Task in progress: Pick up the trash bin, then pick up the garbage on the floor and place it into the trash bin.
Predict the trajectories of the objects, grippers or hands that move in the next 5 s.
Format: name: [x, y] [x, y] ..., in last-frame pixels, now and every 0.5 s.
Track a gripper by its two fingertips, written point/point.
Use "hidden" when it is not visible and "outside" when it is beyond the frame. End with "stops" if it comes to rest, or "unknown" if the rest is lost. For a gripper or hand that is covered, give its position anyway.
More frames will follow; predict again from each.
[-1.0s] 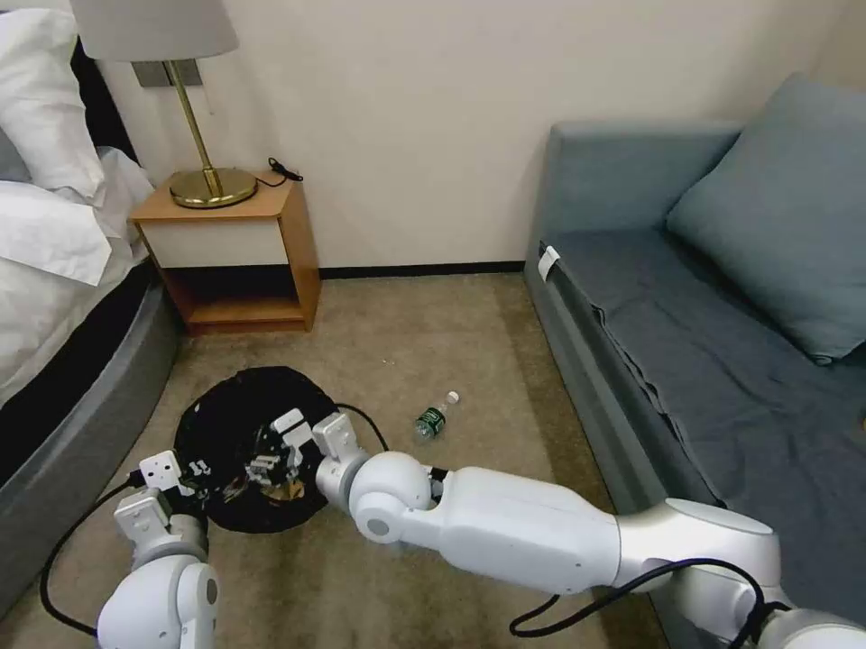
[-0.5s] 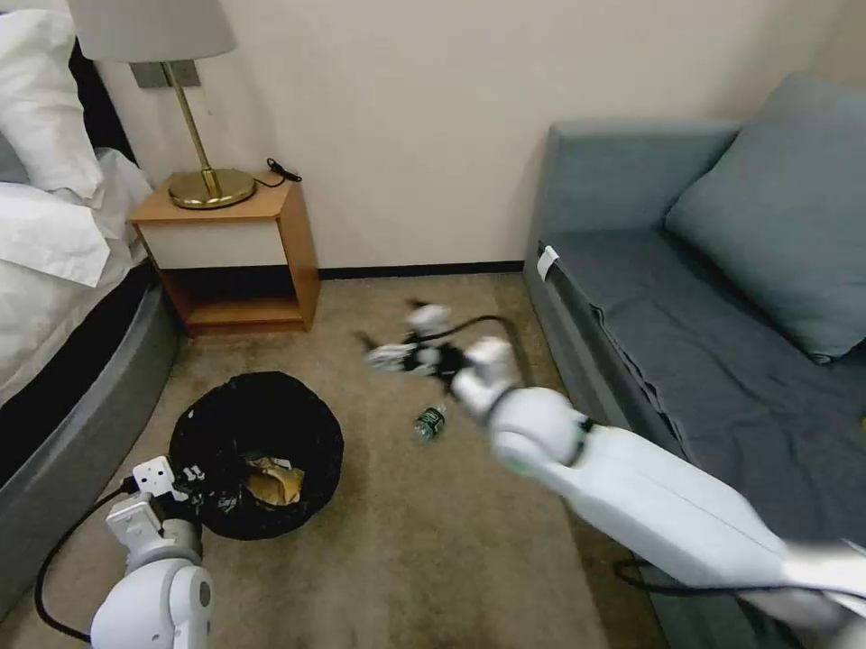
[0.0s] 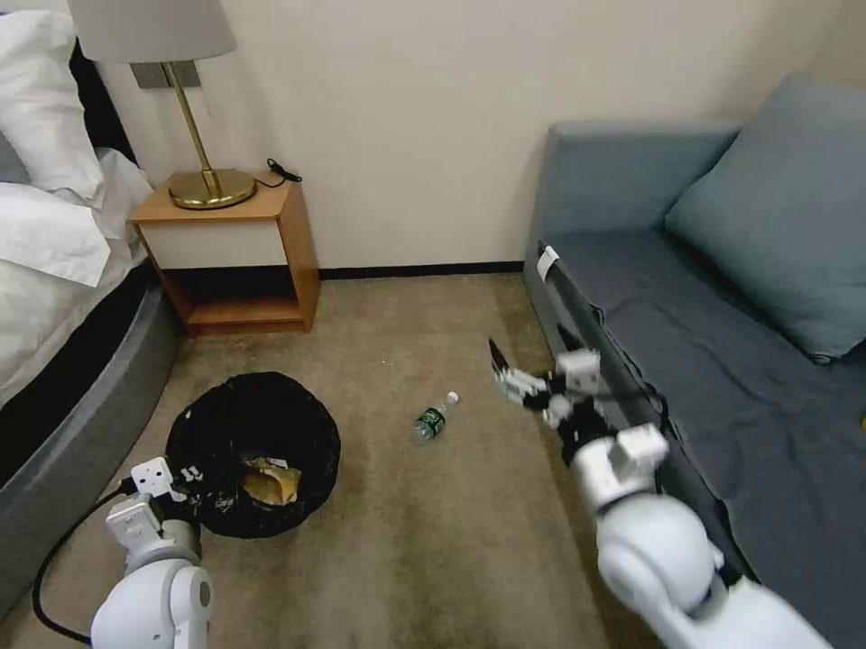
trash bin with black liner: [253, 454] [250, 453] [249, 453] [246, 449] [240, 436] stops
plastic bottle with green label: [434, 419] [434, 425] [435, 448] [436, 488] stops
robot's left gripper: [184, 461]/[185, 460] [177, 459]/[179, 459] [179, 458]/[180, 457] [177, 459]/[179, 458] [167, 443]/[169, 442] stops
robot's right gripper: [560, 332]/[494, 345] [535, 392]/[470, 405] [533, 395]/[469, 408] [526, 394]/[464, 410] [454, 356]/[423, 398] [427, 390]/[434, 434] [435, 434]/[456, 473] [432, 460]/[458, 497] [425, 476]/[452, 513] [420, 493]/[444, 525] [424, 490]/[443, 516]

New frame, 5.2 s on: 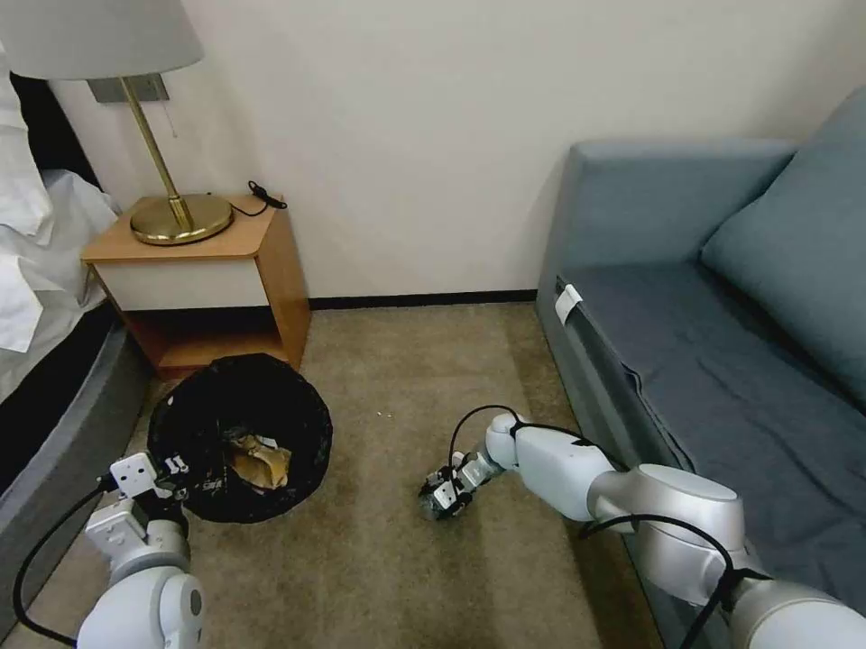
trash bin with black liner: [240, 438] [241, 441] [257, 456] [281, 462] [287, 451] [287, 453] [293, 487] [292, 500] stops
plastic bottle with green label: [441, 492] [440, 489] [409, 412] [274, 403] [248, 434] [290, 478] [312, 515] [313, 526] stops
robot's left gripper: [167, 447]/[169, 446] [168, 448]/[170, 447] [188, 460]/[190, 460] [214, 467]/[216, 467] [222, 455]/[223, 455] [219, 459]/[221, 458] [235, 503]/[237, 501] [230, 527]/[233, 525] [191, 463]/[229, 448] [193, 437]/[259, 427] [216, 433]/[282, 430]
robot's right gripper: [425, 492]/[441, 515] [427, 500]/[434, 510] [389, 420]/[392, 432] [255, 386]/[251, 402] [233, 433]/[225, 454] [258, 401]/[234, 458] [273, 362]/[245, 425] [280, 366]/[251, 428] [316, 353]/[285, 409] [530, 274]/[472, 293] [668, 348]/[588, 341]

